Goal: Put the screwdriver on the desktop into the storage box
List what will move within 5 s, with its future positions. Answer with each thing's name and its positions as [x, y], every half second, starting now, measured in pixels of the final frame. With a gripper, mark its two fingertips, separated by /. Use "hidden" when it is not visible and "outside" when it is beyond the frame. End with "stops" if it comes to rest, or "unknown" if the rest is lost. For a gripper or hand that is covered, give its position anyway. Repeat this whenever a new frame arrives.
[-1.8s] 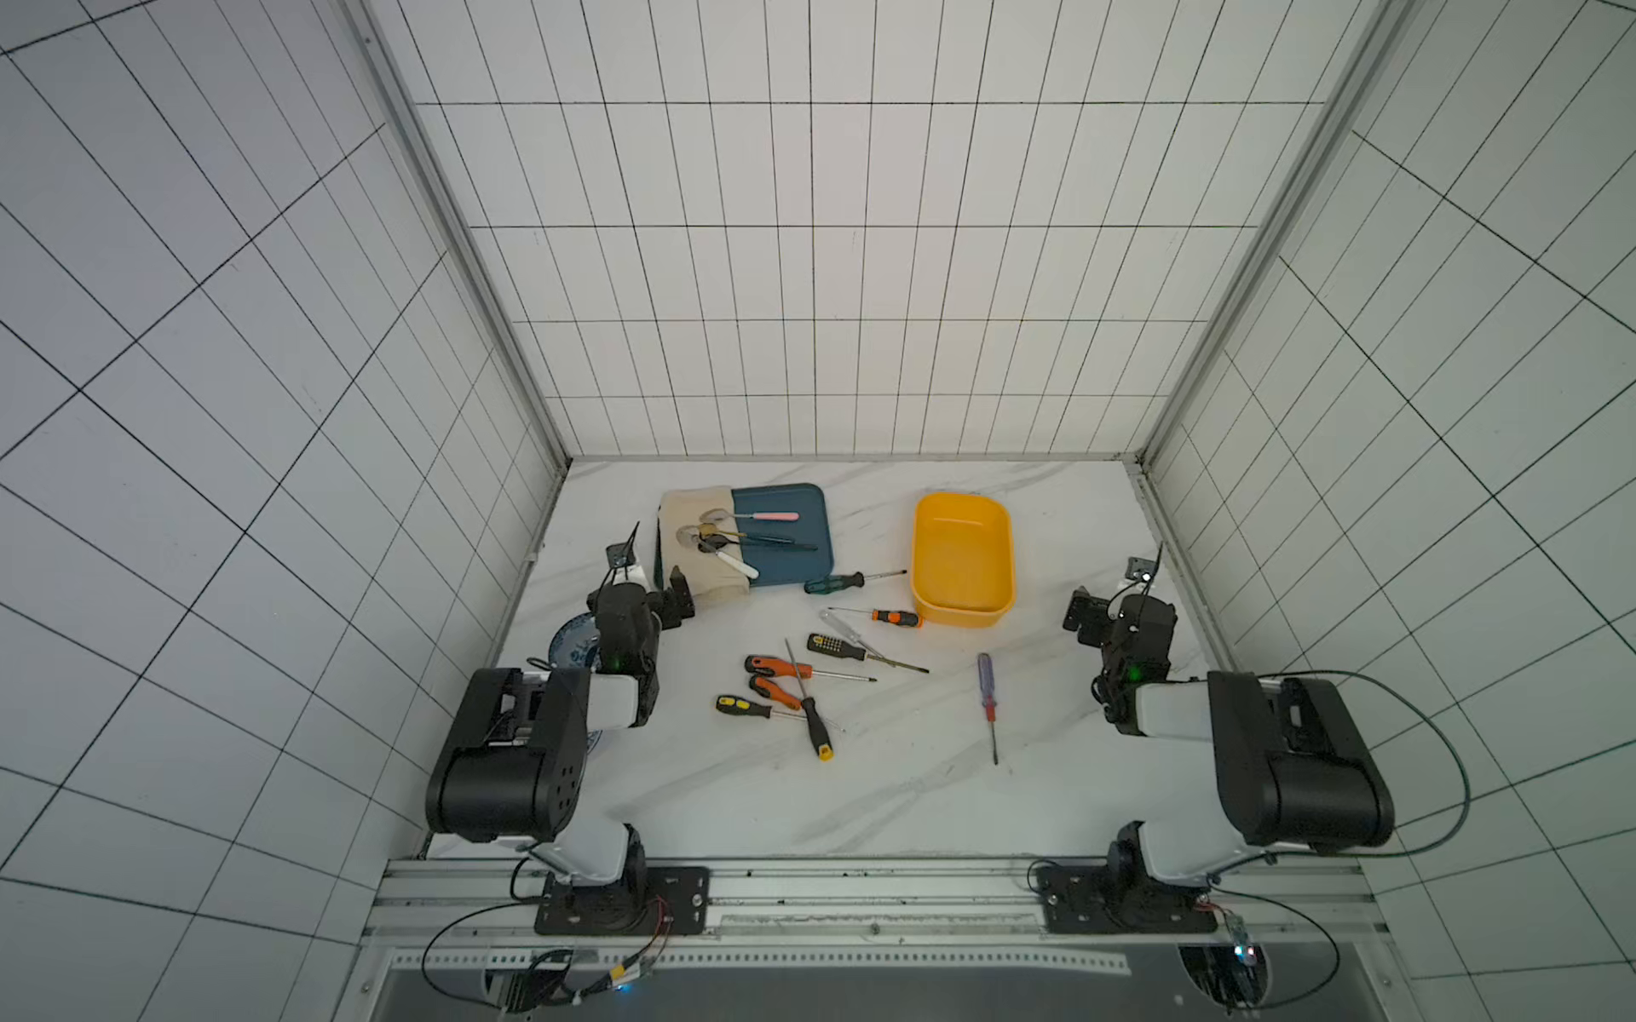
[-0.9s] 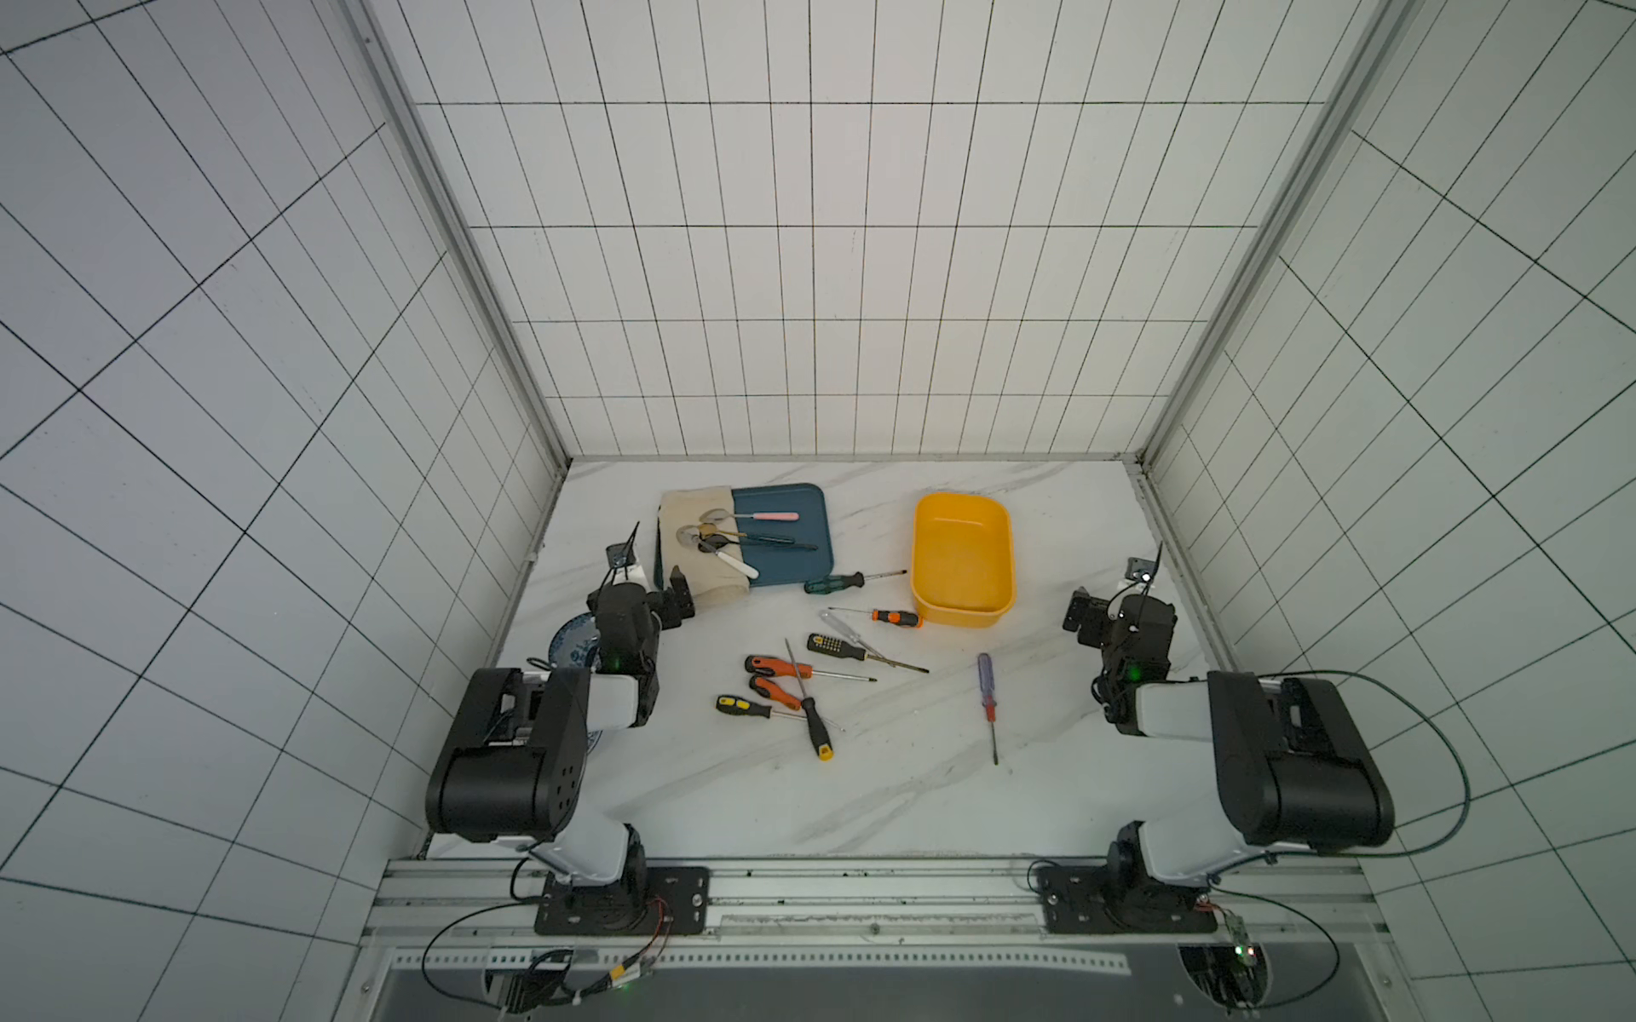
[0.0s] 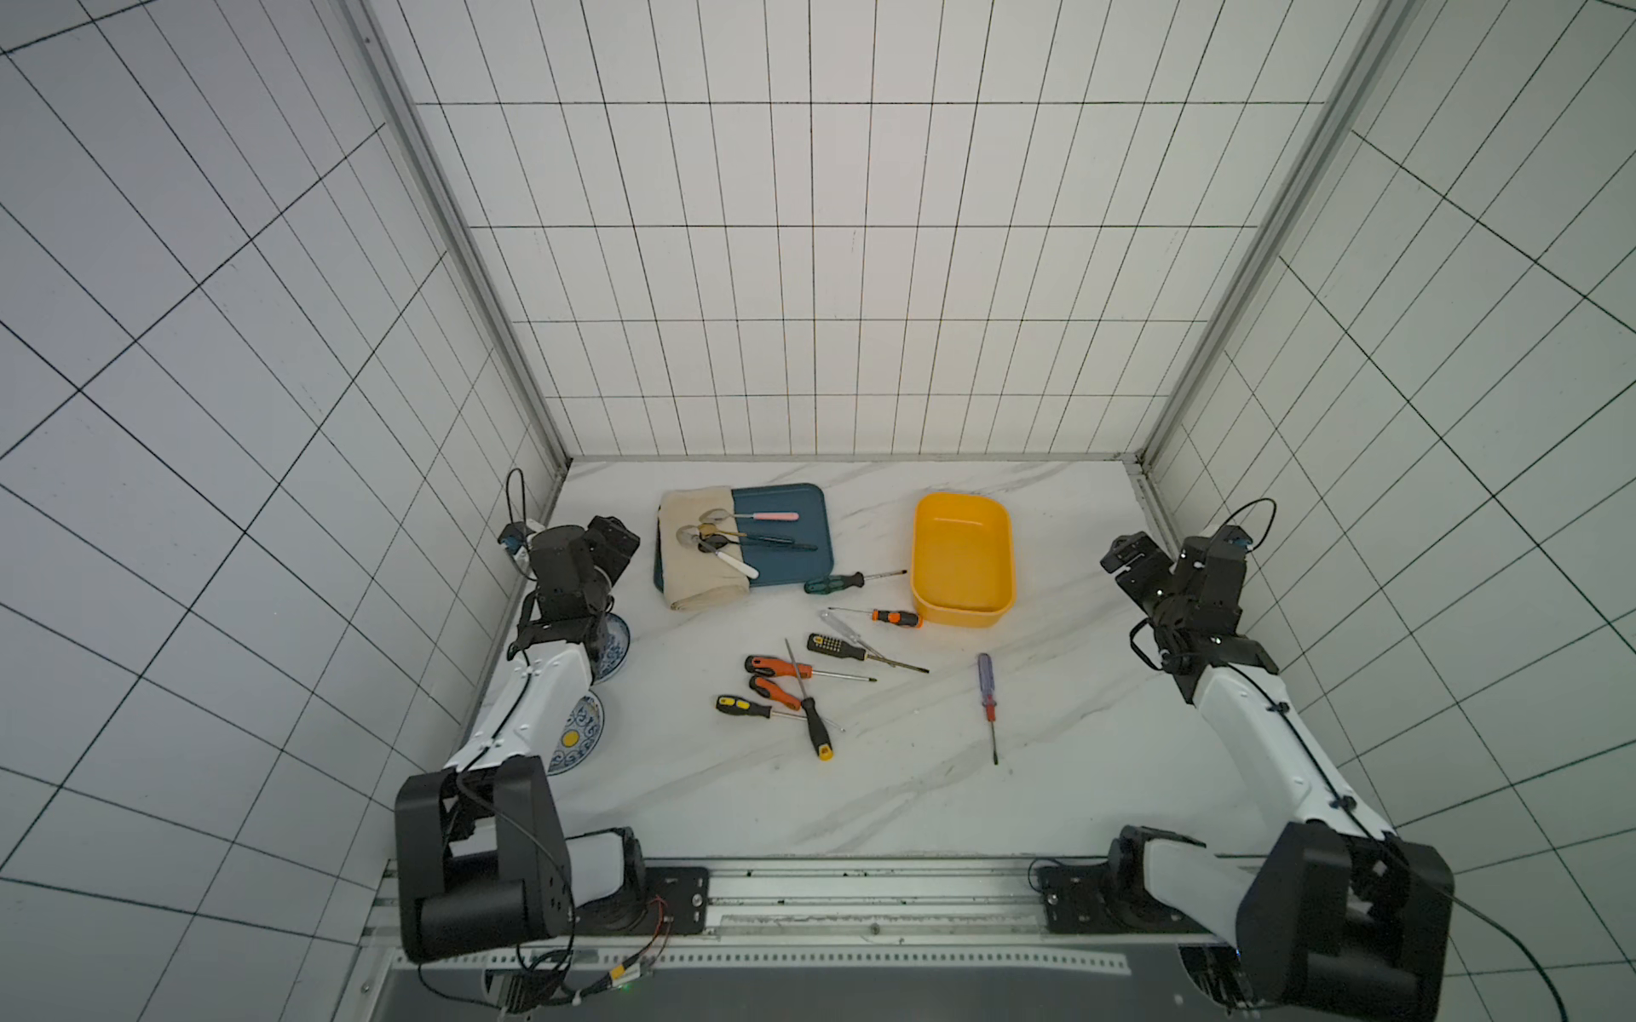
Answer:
purple and red screwdriver: [989, 700] [989, 700] [989, 700] [988, 700] [987, 700] [985, 692] [984, 667] [971, 602] [953, 559] [937, 552] [925, 557]
robot's left gripper: [585, 570]/[617, 522] [739, 612]/[773, 586] [780, 667]/[818, 657] [781, 669]/[820, 660] [783, 670]/[821, 661] [785, 672]/[824, 664] [793, 671]/[831, 662] [792, 668]/[829, 660] [785, 675]/[823, 666] stops
robot's right gripper: [1118, 540]/[1161, 585] [1036, 617]/[1067, 640] [991, 683]/[1024, 691] [982, 705]/[1009, 708] [981, 696]/[994, 698] [979, 687]/[991, 689] [983, 674]/[995, 676] [960, 584]/[971, 585] [953, 547]/[963, 550] [930, 551]/[939, 553] [920, 548]/[937, 552]

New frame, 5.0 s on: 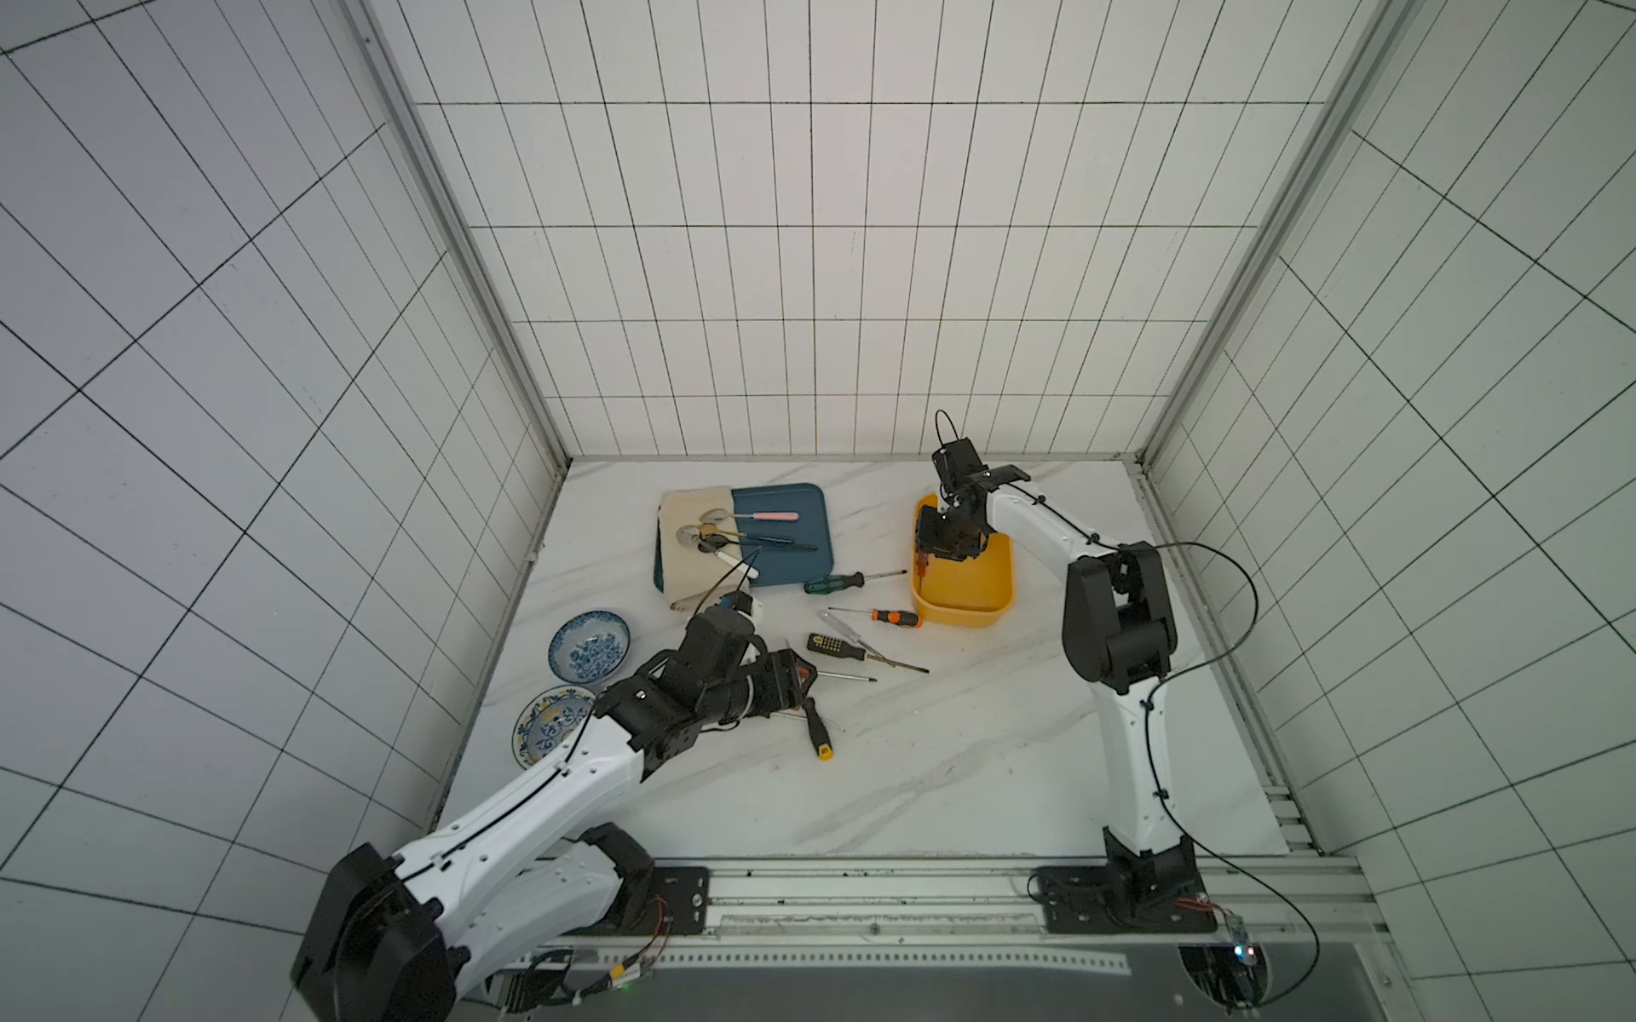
black screwdriver with yellow cap: [810, 708] [810, 708] [810, 708] [810, 708] [810, 708] [810, 708] [810, 708] [812, 703] [815, 691] [825, 676] [857, 647]
robot's left gripper: [775, 682]/[814, 672] [775, 682]/[813, 672] [775, 686]/[814, 676] [784, 703]/[820, 694] [762, 708]/[793, 698] [764, 724]/[791, 715] [798, 717]/[824, 711] [805, 714]/[822, 710] [807, 714]/[818, 712] [826, 675]/[837, 672] [858, 642]/[867, 639]
robot's right gripper: [920, 548]/[937, 552] [934, 537]/[953, 542] [955, 581]/[975, 585] [958, 646]/[979, 648] [914, 692]/[935, 691] [884, 692]/[905, 688] [911, 687]/[932, 685] [923, 689]/[945, 689] [930, 687]/[951, 687] [919, 676]/[945, 676] [876, 681]/[897, 677]

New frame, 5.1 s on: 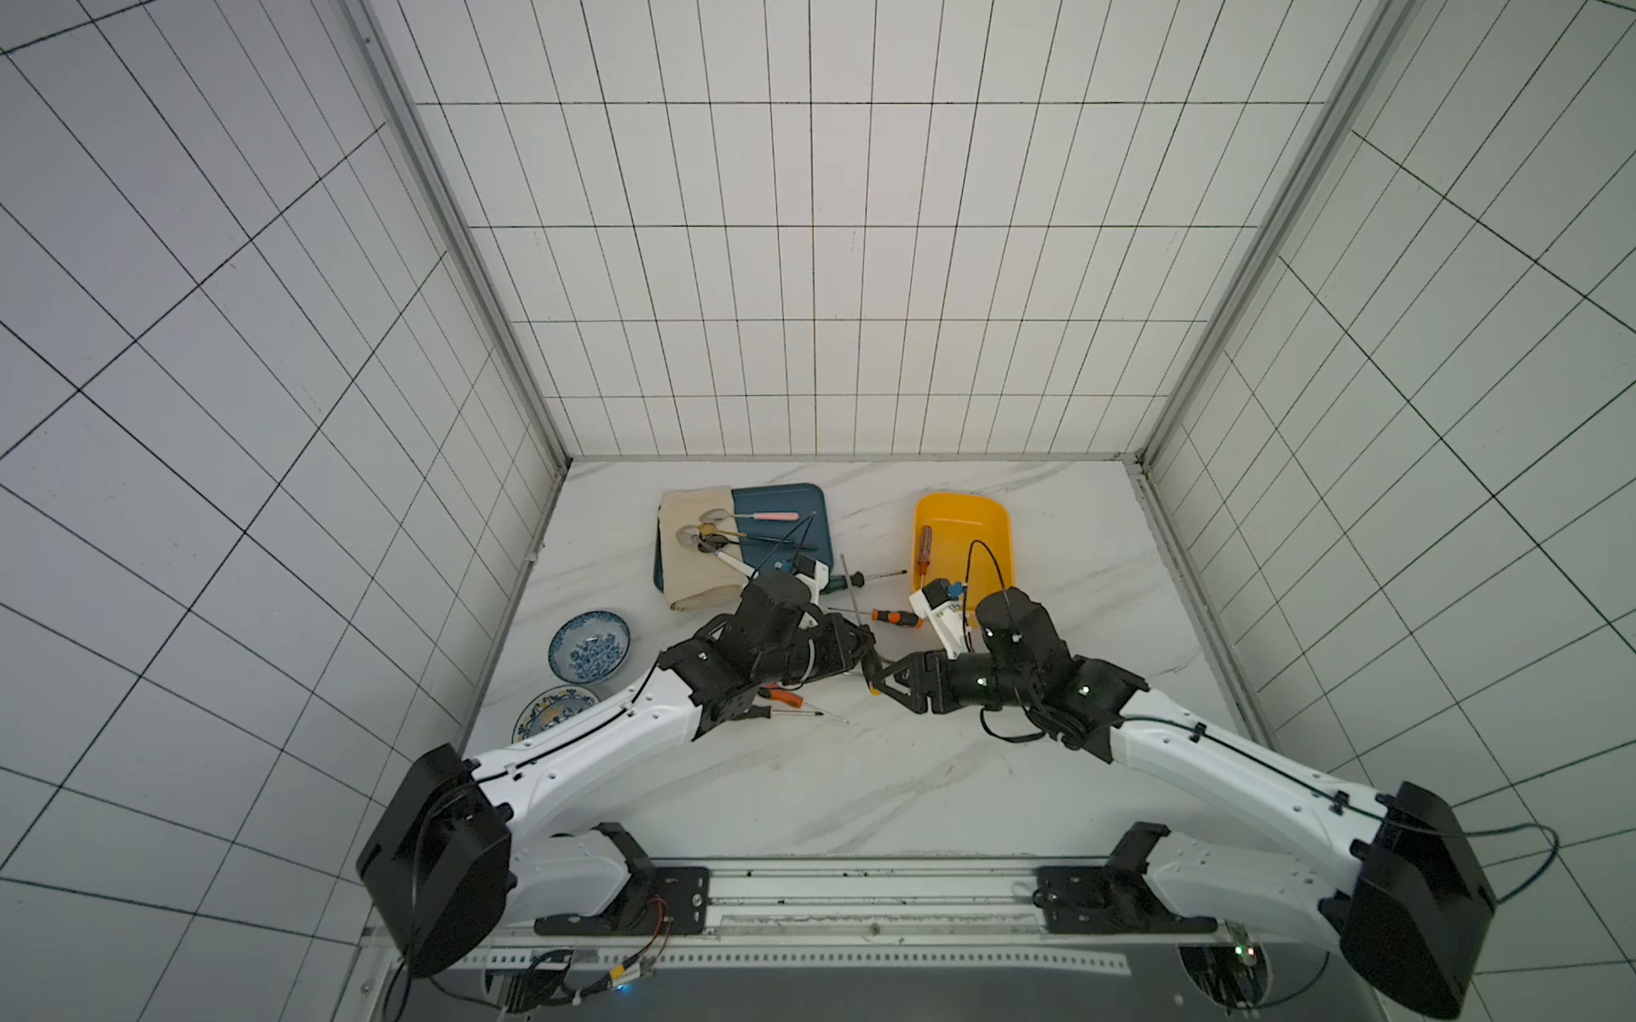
black screwdriver with yellow cap: [864, 641] [874, 636] [877, 644] [911, 613] [956, 560] [950, 543] [940, 551] stops
robot's left gripper: [864, 642]/[873, 639] [881, 646]/[889, 643] [879, 652]/[887, 649] [832, 638]/[860, 628] [788, 669]/[819, 658] [780, 675]/[811, 663] [774, 680]/[806, 668] [774, 682]/[805, 668] [773, 684]/[805, 670] [762, 701]/[794, 685] [735, 724]/[764, 704]
robot's right gripper: [873, 681]/[893, 677] [871, 682]/[888, 679] [876, 678]/[887, 676] [900, 664]/[912, 665] [944, 588]/[958, 592] [941, 560]/[956, 564] [935, 574]/[949, 578] [933, 571]/[952, 576] [939, 550]/[959, 556] [954, 579]/[975, 584] [961, 642]/[983, 648]

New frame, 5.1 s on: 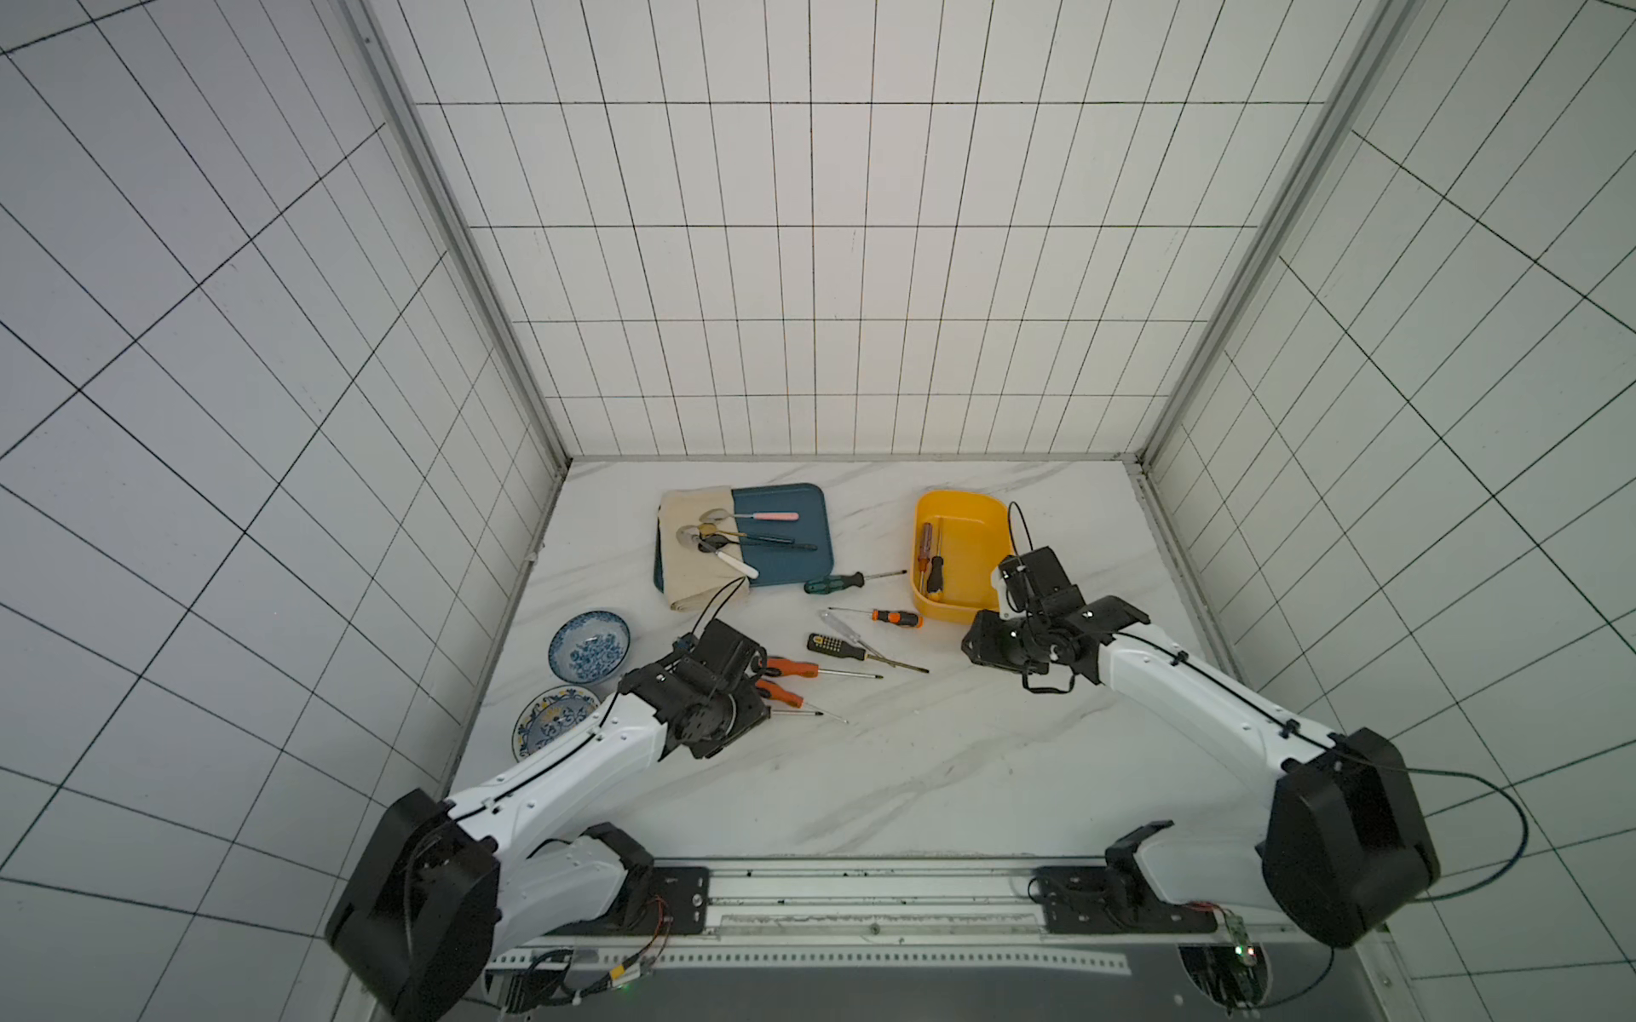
black and yellow striped screwdriver: [759, 708] [759, 708] [760, 713] [761, 719] [759, 732] [755, 731] [767, 703] [808, 672] [838, 662] [846, 659] [856, 645]
robot's left gripper: [729, 729]/[759, 708] [722, 725]/[747, 701] [715, 725]/[740, 700] [717, 726]/[739, 703] [717, 726]/[730, 713] [716, 722]/[727, 709] [728, 684]/[739, 672] [775, 645]/[786, 634] [809, 636]/[821, 626] [819, 632]/[830, 622] [804, 631]/[827, 609]
robot's right gripper: [963, 646]/[985, 651] [969, 662]/[992, 668] [970, 663]/[992, 669] [972, 668]/[994, 674] [973, 669]/[995, 676] [968, 672]/[990, 678] [926, 666]/[950, 666] [856, 660]/[877, 652] [835, 672]/[855, 661] [834, 671]/[846, 664] [841, 659]/[849, 656]

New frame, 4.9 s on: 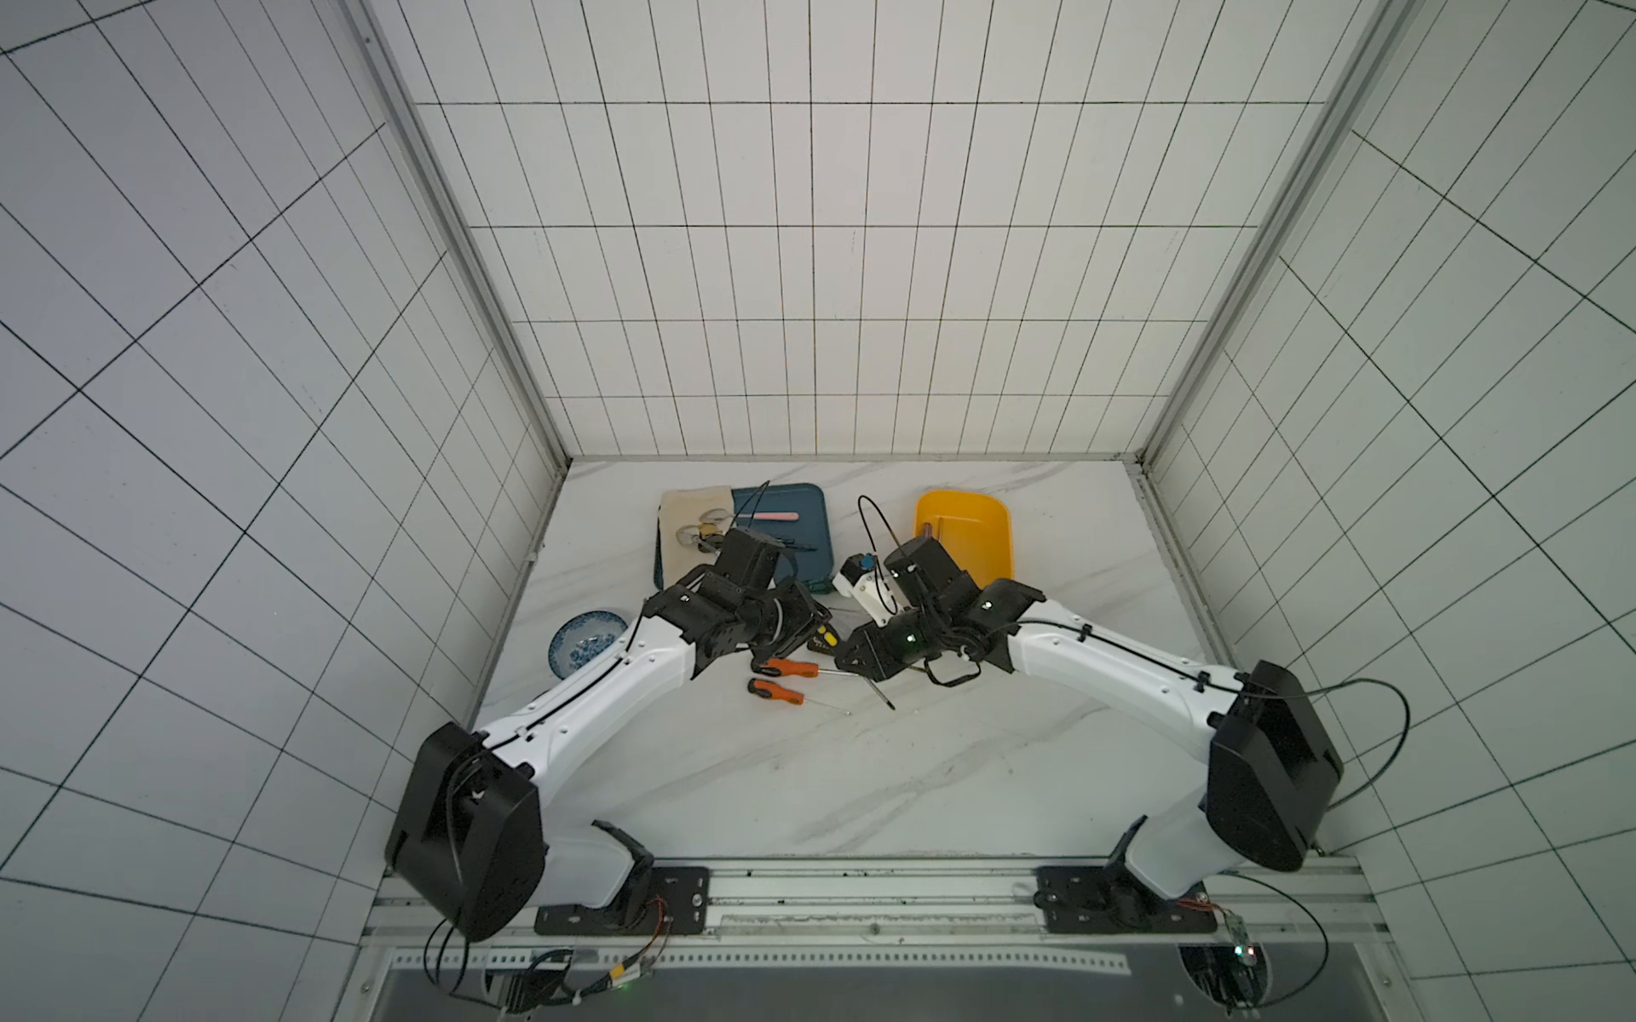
black and yellow striped screwdriver: [844, 654] [905, 611] [954, 551] [962, 541] [959, 540] [955, 545] stops
robot's left gripper: [813, 630]/[829, 615] [765, 656]/[792, 630] [756, 680]/[783, 655] [754, 686]/[782, 662] [755, 689]/[783, 665] [754, 689]/[782, 666] [753, 691]/[782, 667] [755, 701]/[786, 680] stops
robot's right gripper: [838, 663]/[845, 659] [897, 614]/[905, 613] [952, 545]/[962, 547] [958, 546]/[967, 548] [957, 550]/[966, 552] [948, 548]/[964, 552] [950, 544]/[967, 548] [962, 562]/[980, 566] [978, 610]/[998, 615] [984, 650]/[1003, 655] [981, 645]/[999, 651]

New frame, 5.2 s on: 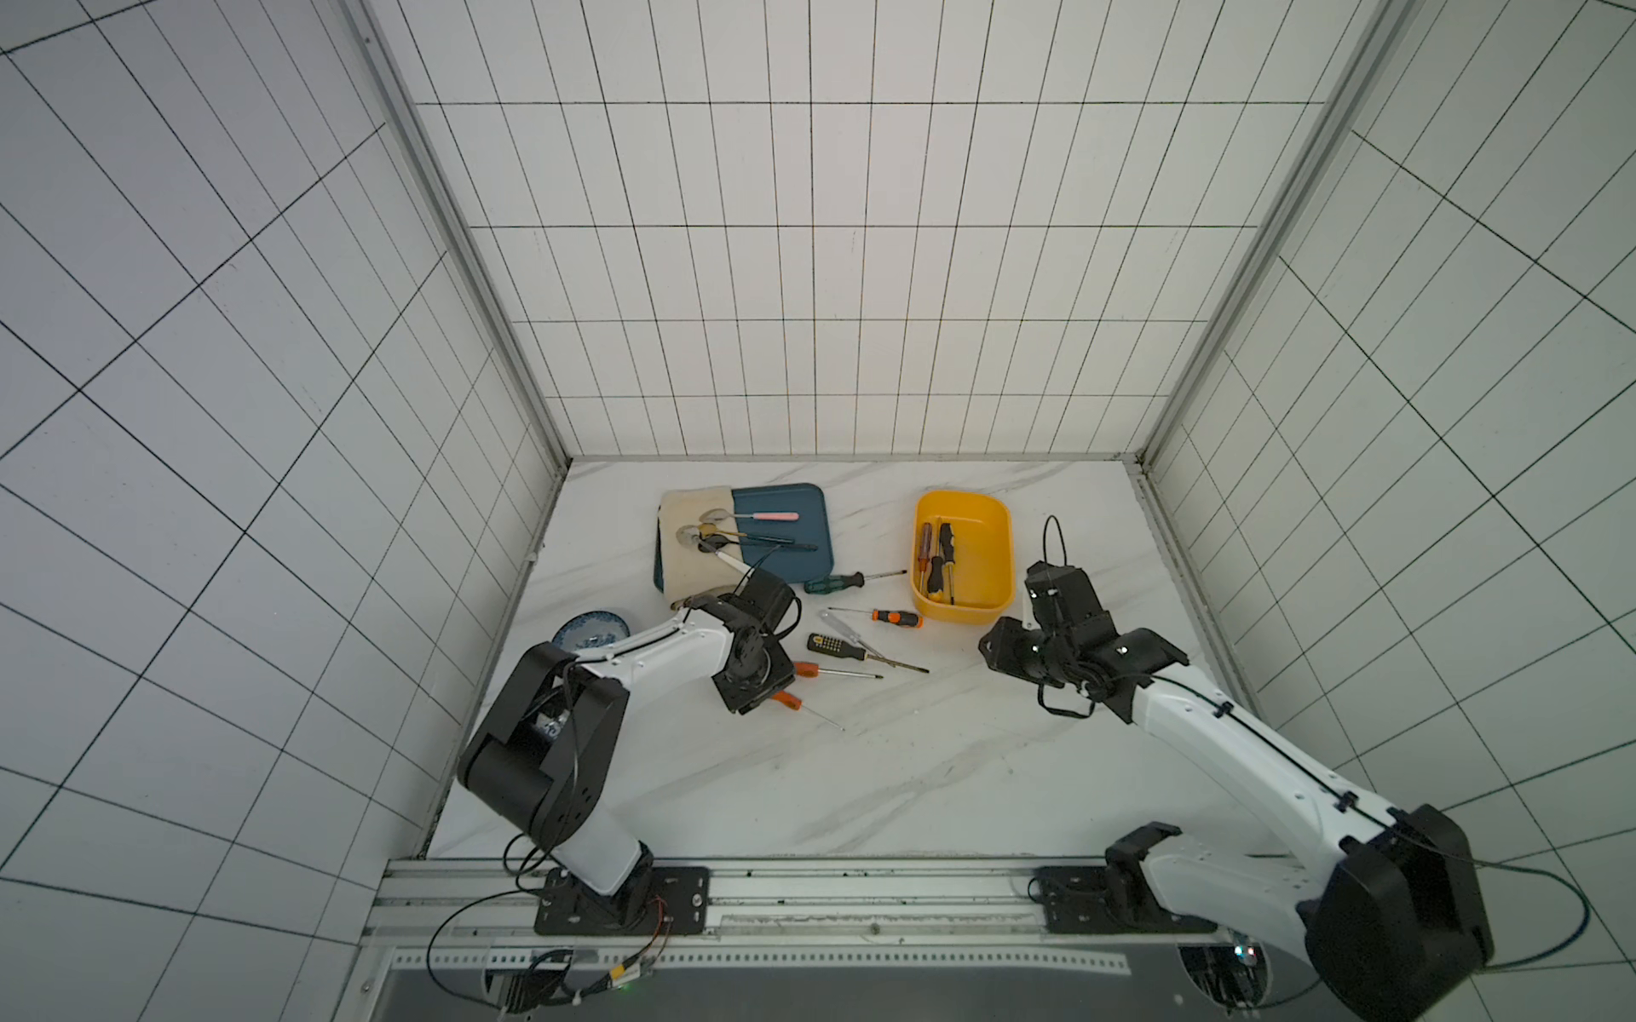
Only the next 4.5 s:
orange and black screwdriver: [790, 703] [785, 708] [779, 712] [783, 701] [816, 669] [859, 645] [877, 636] [881, 636] [897, 632] [938, 591]
robot's left gripper: [757, 701]/[781, 686] [759, 705]/[778, 692] [762, 705]/[775, 696] [763, 696]/[776, 686] [804, 652]/[817, 644] [848, 622]/[860, 615] [866, 616]/[878, 611] [871, 616]/[882, 611] [852, 617]/[880, 605] [801, 644]/[832, 630]
robot's right gripper: [980, 645]/[999, 651] [979, 643]/[997, 649] [977, 644]/[996, 651] [958, 645]/[979, 650] [913, 646]/[932, 647] [873, 648]/[889, 647] [862, 645]/[877, 643] [866, 642]/[872, 641] [878, 639]/[885, 639] [930, 588]/[939, 590]

